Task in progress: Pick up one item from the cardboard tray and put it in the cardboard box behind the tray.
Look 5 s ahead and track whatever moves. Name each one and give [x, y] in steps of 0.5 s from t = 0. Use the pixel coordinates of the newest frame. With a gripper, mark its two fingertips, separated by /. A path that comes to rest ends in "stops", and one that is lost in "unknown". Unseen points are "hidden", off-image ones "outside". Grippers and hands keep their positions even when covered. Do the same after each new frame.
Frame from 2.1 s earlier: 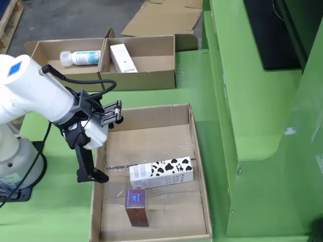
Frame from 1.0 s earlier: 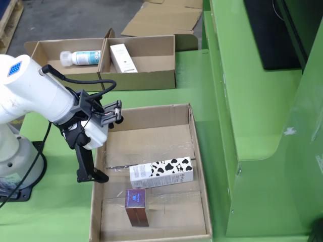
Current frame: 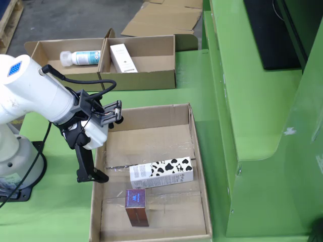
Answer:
robot's right gripper: [112, 134]/[106, 181] [112, 134]/[106, 181] [112, 134]/[106, 181] [112, 134]/[106, 181] [112, 134]/[106, 181] [118, 131]/[113, 178] [125, 128]/[121, 175] [133, 130]/[130, 177] [134, 142]/[130, 191] [133, 159]/[125, 209] [138, 163]/[129, 215]

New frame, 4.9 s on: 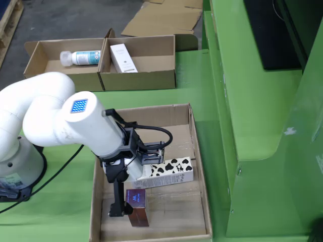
robot's right gripper: [138, 164]/[129, 215] [144, 147]/[136, 201] [141, 149]/[132, 203] [142, 153]/[134, 206] [143, 156]/[136, 208] [143, 160]/[137, 210] [138, 165]/[131, 214] [136, 169]/[128, 218] stops

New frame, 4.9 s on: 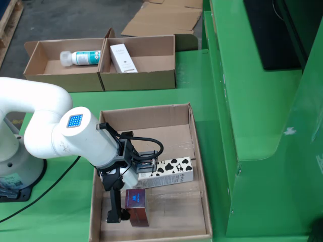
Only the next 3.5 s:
purple and red Vichy carton: [137, 207] [137, 207] [137, 207] [137, 207] [137, 207] [137, 205] [138, 197] [139, 193]
robot's right gripper: [135, 171]/[127, 220] [137, 170]/[129, 219] [139, 169]/[132, 219] [139, 169]/[132, 219] [139, 170]/[132, 218] [141, 179]/[136, 214] [141, 188]/[139, 208] [142, 186]/[140, 206]

